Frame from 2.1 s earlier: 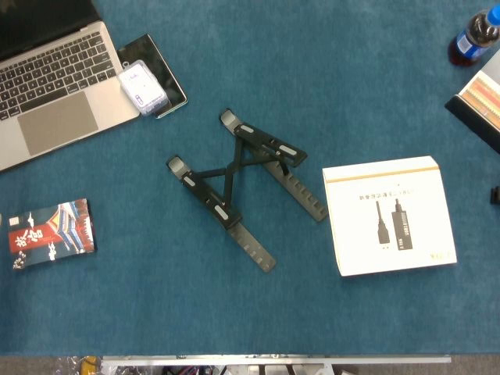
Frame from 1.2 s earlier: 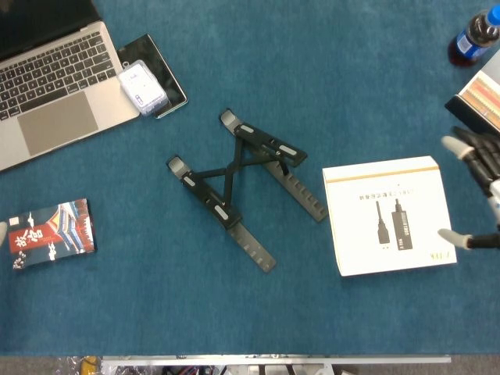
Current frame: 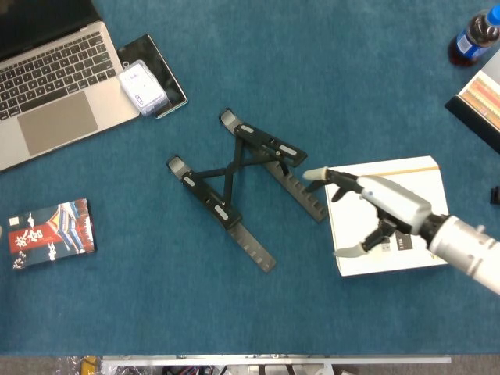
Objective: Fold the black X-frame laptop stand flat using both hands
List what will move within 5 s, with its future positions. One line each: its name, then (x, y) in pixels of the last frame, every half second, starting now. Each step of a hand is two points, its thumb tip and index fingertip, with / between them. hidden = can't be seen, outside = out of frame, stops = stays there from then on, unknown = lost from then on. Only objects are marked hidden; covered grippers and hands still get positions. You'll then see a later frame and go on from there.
black X-frame laptop stand: (245, 185) (244, 184) (243, 181) (237, 169) (230, 164) (227, 169) stops
left robot hand: outside outside outside outside outside outside (43, 233)/(40, 162) (87, 228)/(82, 161) (137, 216)/(128, 151) (162, 198)/(150, 138) (175, 183)/(162, 128)
right robot hand: (334, 253)/(304, 175) (298, 234)/(266, 160) (268, 207)/(237, 134) (245, 175)/(220, 103) (239, 167)/(214, 95) (236, 170)/(209, 98) (239, 173)/(211, 96) (244, 175)/(214, 95) (260, 164)/(232, 78) (272, 156)/(244, 67) (275, 155)/(247, 65)

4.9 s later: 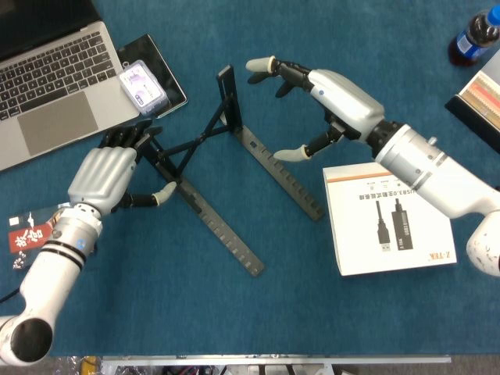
black X-frame laptop stand: (227, 168) (227, 168) (227, 168) (224, 169) (230, 174) (235, 186) (236, 191) stops
left robot hand: (175, 184)/(162, 129) (177, 178)/(163, 126) (169, 174)/(158, 119) (164, 177)/(156, 118) (165, 205)/(167, 143) (168, 233)/(181, 168) (158, 238)/(179, 174) (141, 223)/(173, 167) (153, 216)/(187, 163) (153, 216)/(185, 162) (154, 211)/(185, 157)
right robot hand: (274, 155)/(246, 66) (276, 154)/(248, 64) (280, 155)/(254, 64) (284, 153)/(258, 63) (288, 152)/(264, 60) (290, 154)/(265, 61) (296, 162)/(267, 74) (306, 187)/(264, 118) (309, 202)/(255, 147) (313, 205)/(263, 148) (285, 199)/(265, 125)

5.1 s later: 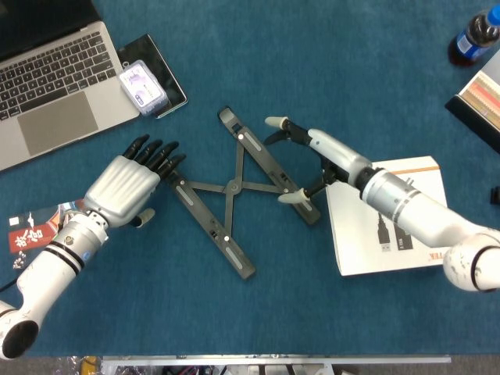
black X-frame laptop stand: (236, 191) (236, 191) (236, 191) (236, 191) (236, 191) (236, 191) (235, 192) (232, 195) (230, 200) (228, 205) (223, 208)
left robot hand: (154, 210)/(185, 156) (155, 211)/(188, 157) (154, 209)/(188, 156) (157, 211)/(189, 157) (169, 214)/(199, 161) (177, 216)/(207, 163) (184, 220)/(214, 166) (187, 220)/(218, 167) (191, 222)/(221, 167) stops
right robot hand: (279, 198)/(266, 120) (282, 202)/(266, 127) (290, 207)/(270, 134) (294, 209)/(273, 137) (293, 213)/(272, 141) (291, 218)/(269, 148) (291, 221)/(268, 151) (289, 225)/(266, 154) (283, 231)/(258, 161) (275, 238)/(248, 168) (266, 245)/(237, 173)

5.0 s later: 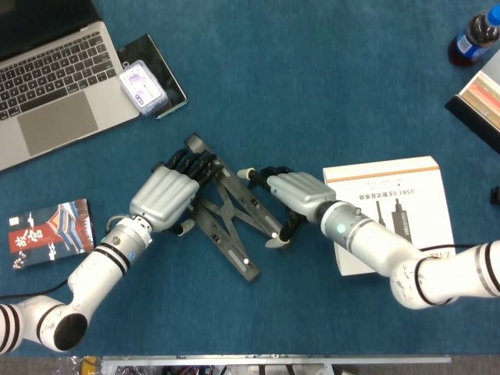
left robot hand: (193, 222)/(221, 166) (192, 222)/(220, 166) (191, 227)/(223, 173) (197, 229)/(237, 185) (199, 229)/(241, 187) (201, 230)/(243, 190) (205, 232)/(246, 192) (206, 232)/(246, 192) (207, 231)/(246, 192) stops
right robot hand: (266, 245)/(237, 173) (260, 246)/(233, 174) (268, 216)/(245, 141) (297, 180)/(285, 98) stops

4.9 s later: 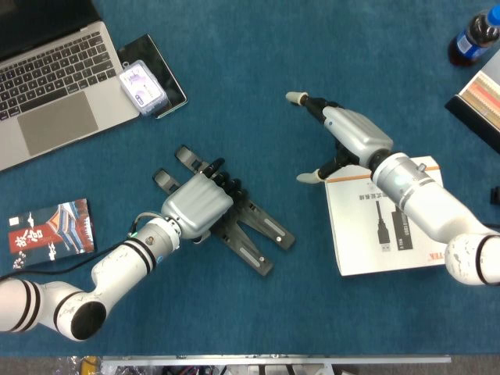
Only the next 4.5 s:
left robot hand: (210, 231)/(246, 194) (214, 227)/(246, 195) (216, 230)/(249, 198) (221, 228)/(250, 199) (220, 225)/(248, 196) (214, 218)/(248, 178) (170, 195)/(196, 147) (75, 163)/(84, 104) outside outside
right robot hand: (297, 177)/(286, 96) (296, 177)/(286, 96) (298, 176)/(287, 94) (298, 174)/(290, 92) (297, 174)/(287, 93) (303, 170)/(295, 88) (337, 163)/(335, 78) (405, 156)/(412, 66) outside outside

